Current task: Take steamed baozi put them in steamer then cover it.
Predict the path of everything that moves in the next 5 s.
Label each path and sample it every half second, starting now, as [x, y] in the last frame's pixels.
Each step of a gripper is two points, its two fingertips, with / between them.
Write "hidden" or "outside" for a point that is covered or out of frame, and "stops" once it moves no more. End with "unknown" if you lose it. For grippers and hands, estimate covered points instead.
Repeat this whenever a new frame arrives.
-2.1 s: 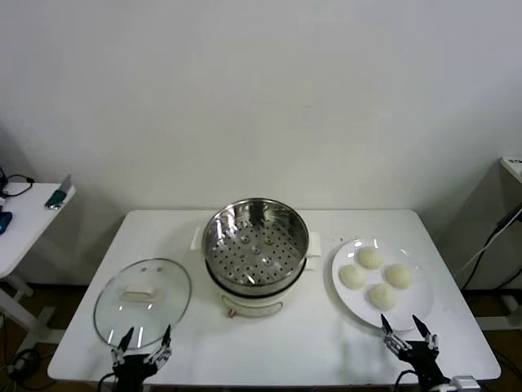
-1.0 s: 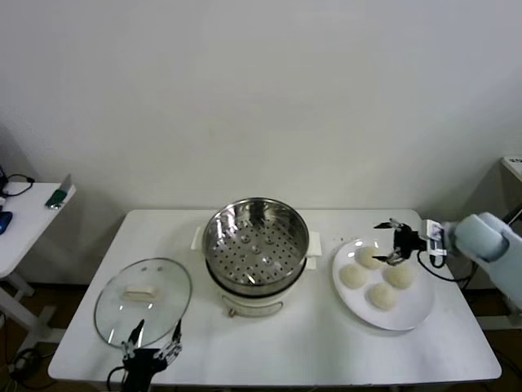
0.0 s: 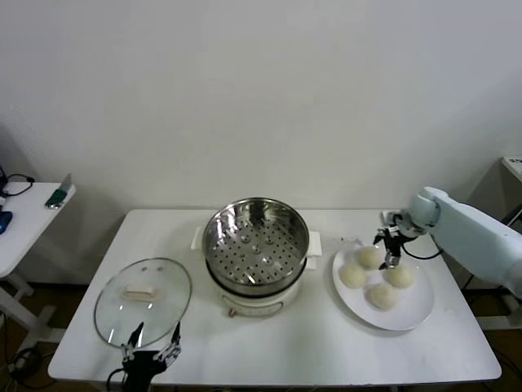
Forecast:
white baozi: [370, 257] [367, 256] [356, 228] [325, 215] [284, 222] [259, 227] stops
robot's right gripper: [375, 245]/[380, 270] [370, 245]/[375, 266] [351, 210]/[362, 230] [279, 197]/[302, 211] [253, 221]/[278, 225] [248, 224]/[277, 228] [287, 191]/[315, 206] [361, 229]/[375, 258] [363, 256]/[368, 285] [355, 264]/[357, 285] [356, 248]/[359, 266]

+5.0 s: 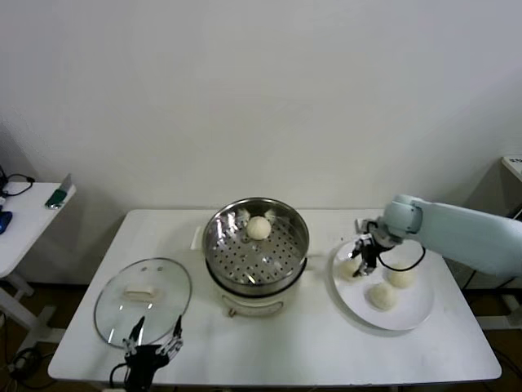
white baozi: [350, 269] [301, 235] [260, 211] [250, 223] [239, 235] [230, 245] stops
white baozi: [383, 296] [383, 296] [383, 296] [383, 296] [383, 296] [383, 296] [383, 296] [383, 296] [381, 292] [360, 264] [313, 210]
robot's right gripper: [356, 248]/[359, 266] [317, 192]/[321, 212] [247, 210]/[251, 231] [232, 231]/[235, 250] [238, 221]/[244, 249] [340, 219]/[351, 248] [385, 266]/[396, 296] [387, 278]/[394, 308] [383, 284]/[390, 308] [368, 242]/[380, 264] [292, 210]/[315, 226]

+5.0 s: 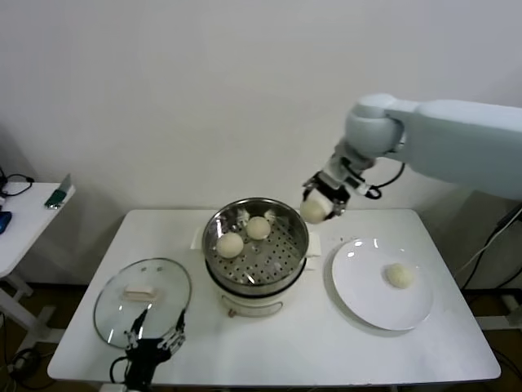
white baozi: [313, 210] [294, 230] [274, 250] [254, 269] stops
white baozi: [399, 275] [399, 275] [399, 275] [399, 275] [399, 275] [399, 275] [398, 275] [376, 264] [339, 246] [303, 228] [285, 230]
robot's right gripper: [292, 210]/[315, 226] [252, 258]/[279, 265] [244, 268]/[273, 272] [262, 232]/[294, 245] [371, 212]/[391, 239] [403, 247]/[415, 275] [400, 259]/[409, 286] [401, 263]/[406, 283] [376, 218]/[381, 238] [301, 200]/[308, 221] [285, 228]/[293, 248]

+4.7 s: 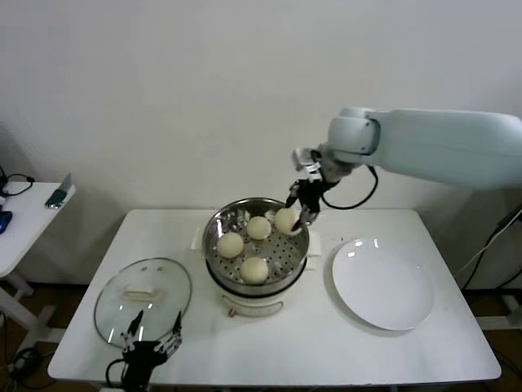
white baozi: [288, 221] [283, 236] [280, 247] stops
robot's left gripper: [142, 311]/[179, 312] [141, 311]/[177, 312] [140, 310]/[177, 311] [139, 303]/[176, 304] [134, 291]/[171, 291] [111, 279]/[151, 283] [91, 274]/[124, 286] [113, 285]/[129, 299] [125, 286]/[135, 300] [130, 274]/[136, 286] [135, 280]/[136, 283]
robot's right gripper: [288, 214]/[295, 236] [285, 234]/[292, 254] [280, 219]/[290, 247] [288, 161]/[283, 191] [348, 148]/[325, 168] [395, 226]/[367, 236] [411, 277]/[380, 282] [417, 293]/[386, 295] [425, 302]/[393, 302] [432, 307]/[399, 306] [435, 307]/[402, 305]

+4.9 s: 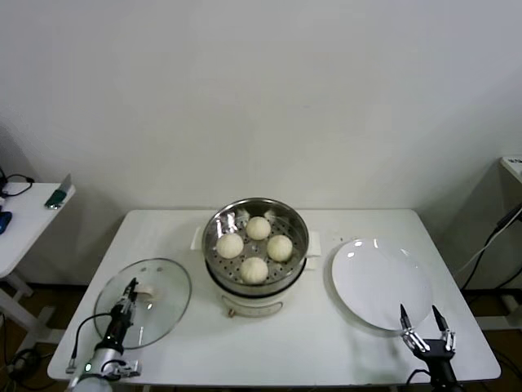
glass lid with white handle: [143, 303] [129, 276] [115, 250] [172, 236] [237, 229] [263, 238] [258, 241] stops
robot's left gripper: [134, 278]/[137, 283] [125, 275]/[126, 276] [100, 225]/[102, 227] [157, 206]/[158, 208] [224, 199]/[225, 201] [254, 207]/[255, 209] [251, 211]/[251, 213] [250, 212]/[251, 214] [253, 213]/[253, 216] [244, 207]/[249, 224] [208, 207]/[226, 231]
robot's right gripper: [434, 307]/[401, 305] [440, 305]/[406, 303] [446, 302]/[411, 299] [441, 298]/[407, 296] [446, 297]/[411, 294] [450, 297]/[415, 293] [456, 299]/[421, 294] [459, 299]/[423, 294] [459, 299]/[423, 294] [448, 299]/[414, 296] [443, 300]/[409, 296]

